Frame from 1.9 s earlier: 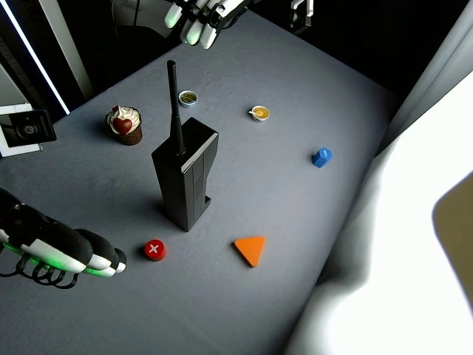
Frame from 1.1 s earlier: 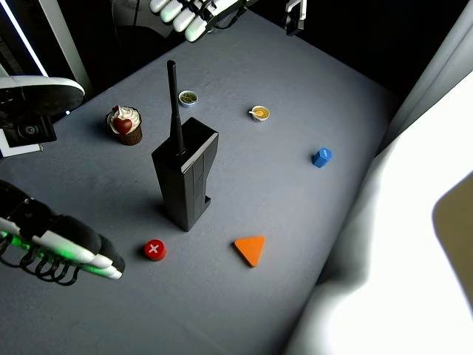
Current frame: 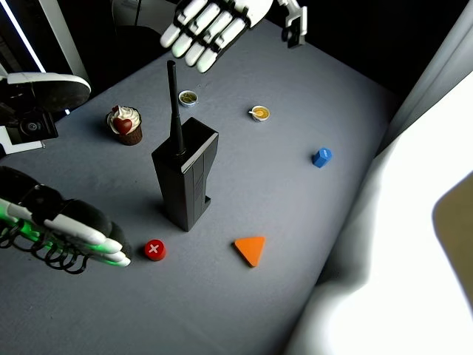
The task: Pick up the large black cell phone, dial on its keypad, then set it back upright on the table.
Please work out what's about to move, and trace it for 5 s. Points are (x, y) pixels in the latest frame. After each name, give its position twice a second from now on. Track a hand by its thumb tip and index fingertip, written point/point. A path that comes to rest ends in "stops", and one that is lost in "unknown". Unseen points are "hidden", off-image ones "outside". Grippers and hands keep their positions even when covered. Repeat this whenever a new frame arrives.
large black cell phone: (185, 170) (185, 170) (185, 170) (185, 170) (185, 170) (185, 170) (185, 170) (185, 170) (185, 171) (190, 170) (191, 162)
left robot hand: (90, 89)/(109, 233) (85, 106)/(101, 250) (80, 124)/(92, 266) (98, 132)/(117, 262) (124, 129)/(151, 248) (148, 129)/(183, 243) (164, 129)/(202, 239) (174, 125)/(215, 231) (184, 124)/(227, 225) (192, 132)/(236, 207) (192, 124)/(226, 158)
right robot hand: (183, 11)/(164, 44) (180, 16)/(170, 53) (178, 20)/(177, 61) (213, 14)/(207, 59) (219, 8)/(214, 49) (217, 3)/(214, 39) (214, 2)/(213, 36) (212, 2)/(211, 37) (211, 3)/(210, 38) (209, 5)/(208, 40) (209, 5)/(208, 41)

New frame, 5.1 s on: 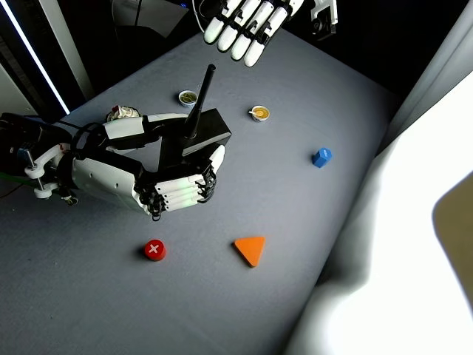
large black cell phone: (191, 160) (194, 131) (194, 105) (191, 78) (180, 54) (180, 56) (180, 56) (181, 56) (181, 58) (180, 59) (178, 70)
left robot hand: (192, 121)/(222, 146) (170, 89)/(226, 99) (146, 62)/(224, 58) (136, 28)/(214, 16) (123, 1)/(201, 0) (124, 2)/(202, 0) (124, 2)/(202, 0) (124, 1)/(202, 0) (124, 1)/(202, 0) (123, 2)/(201, 0) (123, 15)/(200, 13)
right robot hand: (209, 5)/(208, 41) (217, 14)/(205, 34) (221, 20)/(197, 27) (238, 24)/(216, 22) (241, 35)/(220, 31) (236, 48)/(214, 45) (218, 59)/(194, 57) (259, 61)/(243, 67) (249, 62)/(232, 63) (239, 62)/(221, 58) (233, 58)/(212, 51)

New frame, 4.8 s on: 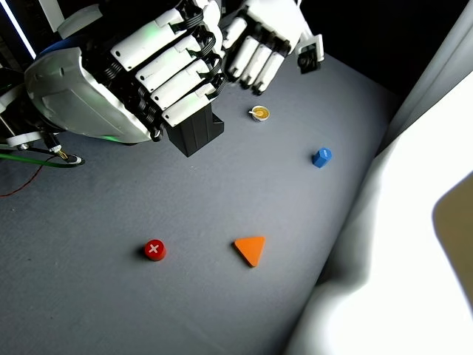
large black cell phone: (180, 60) (175, 84) (170, 108) (165, 129) (160, 145) (165, 147) (162, 154) (160, 160) (159, 167) (157, 170) (157, 172)
left robot hand: (123, 2)/(201, 0) (123, 33)/(198, 31) (124, 64)/(194, 63) (122, 90)/(189, 92) (120, 109)/(185, 115) (129, 112)/(191, 118) (127, 121)/(188, 126) (127, 129)/(187, 134) (126, 135)/(184, 142) (124, 138)/(182, 145) (125, 139)/(182, 148)
right robot hand: (234, 62)/(214, 55) (232, 51)/(210, 44) (231, 40)/(205, 33) (220, 28)/(201, 40) (205, 18)/(197, 56) (205, 18)/(198, 60) (192, 17)/(190, 59) (184, 17)/(184, 61) (183, 16)/(185, 61) (184, 14)/(186, 58) (184, 12)/(187, 56)

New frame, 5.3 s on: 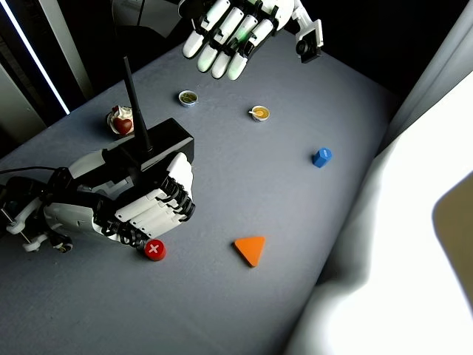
left robot hand: (128, 141)/(182, 153) (127, 142)/(180, 155) (126, 140)/(180, 151) (128, 138)/(177, 149) (135, 136)/(187, 152) (141, 134)/(200, 163) (138, 131)/(204, 174) (121, 125)/(205, 186) (98, 120)/(204, 206) (77, 112)/(202, 215) (49, 95)/(196, 202)
right robot hand: (184, 12)/(187, 56) (209, 13)/(211, 51) (192, 12)/(197, 57) (181, 10)/(180, 55) (178, 9)/(176, 54) (176, 7)/(172, 54) (174, 7)/(170, 54) (171, 6)/(166, 52) (170, 4)/(164, 50) stops

